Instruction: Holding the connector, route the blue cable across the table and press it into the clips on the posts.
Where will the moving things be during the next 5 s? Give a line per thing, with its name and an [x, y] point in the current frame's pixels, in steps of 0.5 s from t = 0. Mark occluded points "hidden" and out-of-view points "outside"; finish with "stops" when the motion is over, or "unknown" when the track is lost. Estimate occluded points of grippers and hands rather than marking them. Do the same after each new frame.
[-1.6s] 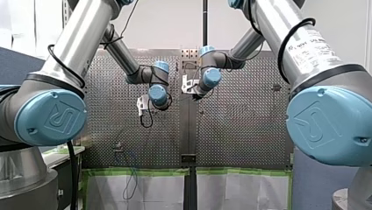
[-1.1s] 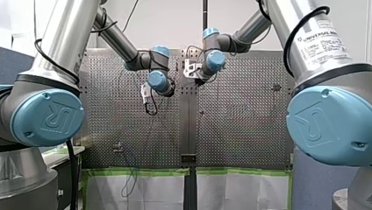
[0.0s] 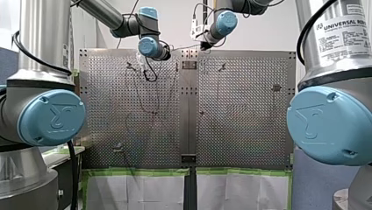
robot's left gripper: [169, 54] [168, 63] [168, 66] [168, 67] [168, 67] [167, 78] [166, 79] [165, 77] [172, 66] [180, 60] [188, 59]
robot's right gripper: [203, 46] [202, 58] [202, 64] [204, 66] [205, 64] [209, 66] stops

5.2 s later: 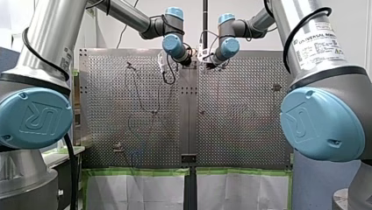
robot's left gripper: [189, 60] [191, 64] [192, 66] [190, 66] [190, 69] [188, 72] [186, 81] [186, 92] [186, 103] [192, 115] [197, 119]
robot's right gripper: [208, 66] [208, 66] [207, 66] [208, 66] [207, 66] [207, 72] [208, 83] [210, 92] [211, 100] [216, 109] [220, 109]

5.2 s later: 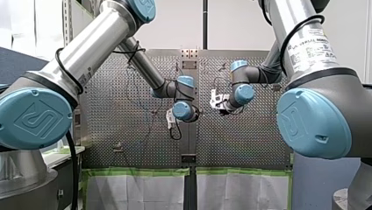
robot's left gripper: [197, 116] [194, 116] [192, 115] [190, 112] [188, 112] [192, 115] [199, 111] [201, 111] [207, 103] [216, 105] [222, 109]
robot's right gripper: [222, 112] [221, 114] [223, 111] [223, 111] [223, 110] [225, 110] [228, 111] [228, 112] [233, 110] [237, 110] [237, 109]

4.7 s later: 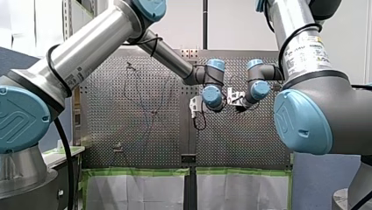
blue cable with connector: [159, 102] [159, 102] [160, 102] [160, 102] [160, 102] [160, 101] [161, 100] [163, 99] [165, 97] [166, 95] [167, 94]
robot's left gripper: [220, 106] [221, 113] [222, 110] [214, 117] [221, 113] [216, 113] [215, 109] [218, 94] [218, 85] [218, 73] [220, 70]
robot's right gripper: [237, 109] [237, 109] [237, 109] [237, 109] [237, 109] [237, 109] [239, 97] [238, 95] [237, 81] [237, 73] [237, 65]

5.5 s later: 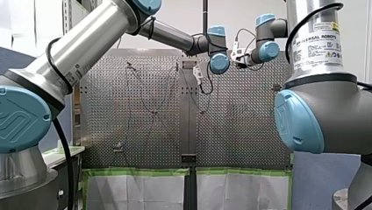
robot's left gripper: [219, 67] [214, 67] [216, 70] [218, 72] [217, 76] [218, 72] [217, 61] [208, 51] [203, 40] [197, 30] [189, 20]

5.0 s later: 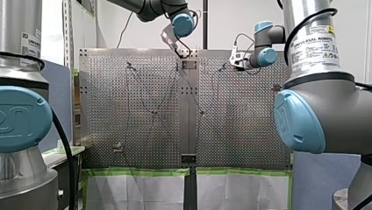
robot's left gripper: [189, 20] [191, 47] [189, 61] [185, 70] [179, 85] [172, 98] [165, 109] stops

